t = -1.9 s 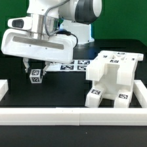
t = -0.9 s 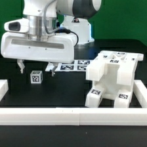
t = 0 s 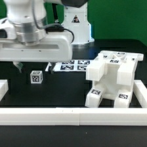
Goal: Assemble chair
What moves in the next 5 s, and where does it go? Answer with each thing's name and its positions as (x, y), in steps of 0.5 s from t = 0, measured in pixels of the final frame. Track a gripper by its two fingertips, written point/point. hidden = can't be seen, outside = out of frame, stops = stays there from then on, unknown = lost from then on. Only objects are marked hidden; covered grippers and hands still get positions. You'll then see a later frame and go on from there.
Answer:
white cube nut with tags: (36, 77) (36, 77) (36, 77) (36, 77) (36, 77) (36, 77) hidden hidden hidden hidden (56, 38)
gripper: (25, 72)/(48, 72) (15, 68)/(40, 68) (25, 75)/(49, 71) (22, 71)/(45, 69) (21, 73)/(44, 72) (22, 71)/(44, 71) (27, 72)/(48, 74) (28, 72)/(46, 74) (33, 59)/(43, 60) (37, 38)/(47, 39) (53, 36)/(64, 37)

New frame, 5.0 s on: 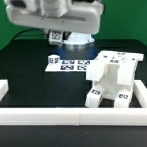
white cube nut with tags: (56, 38) (79, 28) (86, 31) (92, 32) (97, 38) (102, 39) (132, 39) (132, 41) (133, 44) (130, 50) (129, 54)
gripper: (53, 36)/(64, 37) (72, 28)/(83, 31) (92, 30)/(103, 32) (91, 22)/(102, 24) (92, 41)/(103, 42) (97, 44)/(109, 44) (126, 45)/(138, 44) (126, 47)/(138, 47) (126, 51)/(138, 50) (124, 55)/(136, 55) (123, 59)/(135, 59)

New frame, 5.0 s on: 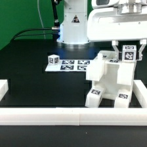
white cube nut with tags: (129, 54) (130, 54) (130, 54) (130, 54) (130, 54) (132, 54) (133, 54) stops
white chair assembly: (113, 77) (113, 77) (113, 77) (113, 77) (113, 77) (115, 77) (116, 77) (117, 77) stops
gripper: (123, 59)/(135, 59) (123, 59)/(135, 59) (117, 59)/(142, 59) (116, 55)/(144, 55) (119, 54)/outside (127, 55)/(139, 55) (127, 55)/(139, 55) (129, 55)/(140, 55) (126, 55)/(143, 56) (122, 52)/outside (122, 53)/outside

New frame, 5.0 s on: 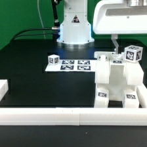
white cube nut with tags: (133, 54) (135, 54) (136, 53) (137, 53) (136, 54) stops
white chair assembly: (118, 78) (118, 78) (120, 78) stops
gripper: (122, 53)/outside (125, 55)/outside (129, 55)/(145, 55) (128, 54)/(145, 55) (129, 54)/(141, 57) (127, 54)/(143, 58) (122, 54)/(146, 57) (126, 56)/(143, 57) (130, 56)/(140, 57) (131, 56)/(139, 58) (132, 56)/(138, 58)

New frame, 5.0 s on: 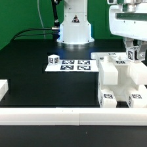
white cube nut with tags: (135, 54) (136, 55) (136, 55) (136, 54) (138, 54) (138, 54) (138, 54) (137, 54) (134, 55) stops
gripper: (132, 56)/(138, 58) (121, 55)/(146, 58) (123, 55)/outside (129, 56)/(146, 55) (132, 55)/(144, 56) (132, 55)/(144, 56) (134, 55)/(142, 57) (136, 54)/(140, 57) (135, 54)/(142, 58) (125, 55)/outside (125, 55)/(146, 58)

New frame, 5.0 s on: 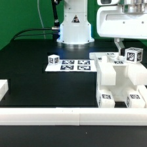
gripper: (125, 55)/(146, 58) (131, 56)/(141, 58) (133, 56)/(140, 58) (136, 55)/(140, 58) (139, 55)/(139, 58) (136, 54)/(140, 59) (129, 54)/outside (123, 55)/outside (130, 56)/(141, 57) (132, 55)/(140, 58) (133, 55)/(139, 58)

